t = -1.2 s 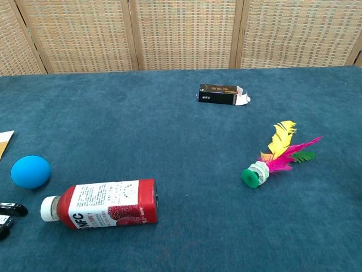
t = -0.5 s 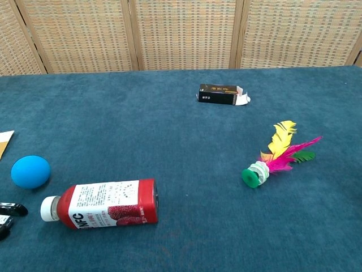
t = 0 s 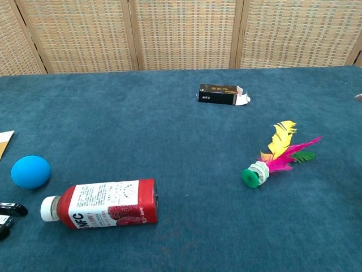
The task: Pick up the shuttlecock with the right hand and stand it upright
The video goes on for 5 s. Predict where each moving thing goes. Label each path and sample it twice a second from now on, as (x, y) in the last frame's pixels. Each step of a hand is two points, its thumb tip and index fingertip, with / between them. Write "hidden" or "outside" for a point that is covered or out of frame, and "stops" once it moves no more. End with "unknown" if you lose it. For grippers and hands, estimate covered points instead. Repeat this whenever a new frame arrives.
colorful feather shuttlecock: (277, 156) (277, 156) (277, 156) (277, 156) (277, 156) (277, 156) (276, 156) (275, 156) (275, 156) (275, 153) (281, 138)
right robot hand: (361, 156)/(356, 97) (335, 163)/(312, 120) (300, 158)/(286, 133) (292, 153)/(284, 135) (293, 153)/(289, 139) (292, 153)/(289, 142) (291, 153)/(290, 145) (291, 152)/(290, 145) (290, 151)/(289, 145) (291, 146)/(289, 140) (293, 129)/(291, 122)

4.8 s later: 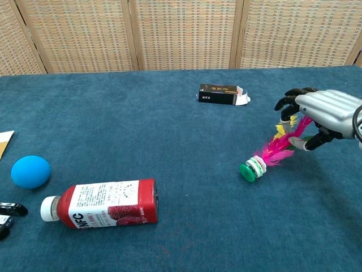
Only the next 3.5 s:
colorful feather shuttlecock: (276, 149) (289, 121) (301, 104) (311, 98) (316, 102) (318, 102) (321, 102) (317, 101)
right robot hand: (290, 139)/(288, 133) (296, 112)/(295, 106) (308, 97)/(307, 91) (319, 93)/(317, 86) (324, 98)/(324, 91) (327, 102)/(316, 81) (341, 112)/(323, 69) (358, 108)/(344, 56)

